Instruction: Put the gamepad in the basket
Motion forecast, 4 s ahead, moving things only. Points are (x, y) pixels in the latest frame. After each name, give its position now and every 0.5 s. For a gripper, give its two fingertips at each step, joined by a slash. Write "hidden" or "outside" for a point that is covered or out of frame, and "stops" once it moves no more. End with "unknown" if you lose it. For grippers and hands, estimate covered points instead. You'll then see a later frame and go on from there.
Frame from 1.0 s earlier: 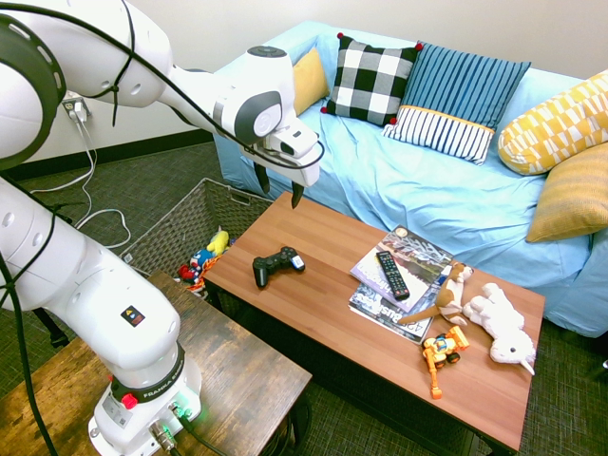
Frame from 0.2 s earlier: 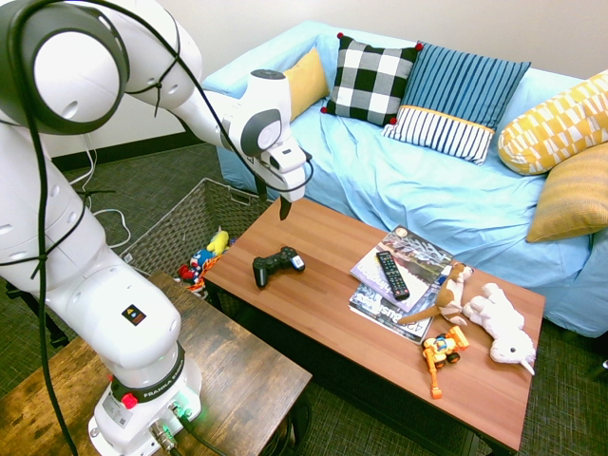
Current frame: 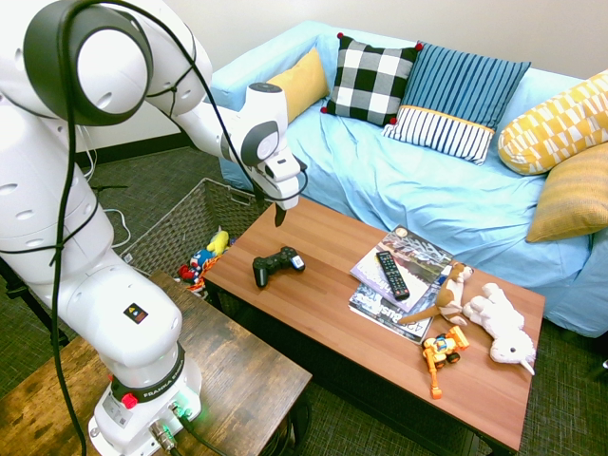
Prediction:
black gamepad: (278, 264) (278, 264) (278, 264) (278, 264) (278, 264) (276, 251) (262, 220) (228, 206) (207, 198)
gripper: (279, 221)/(263, 204) (277, 243)/(263, 226) (282, 260)/(270, 243) (283, 271)/(272, 254) (282, 270)/(274, 254) (281, 262)/(274, 250) (264, 214)/(254, 204) (232, 194)/(222, 187) (206, 201)/(196, 196)

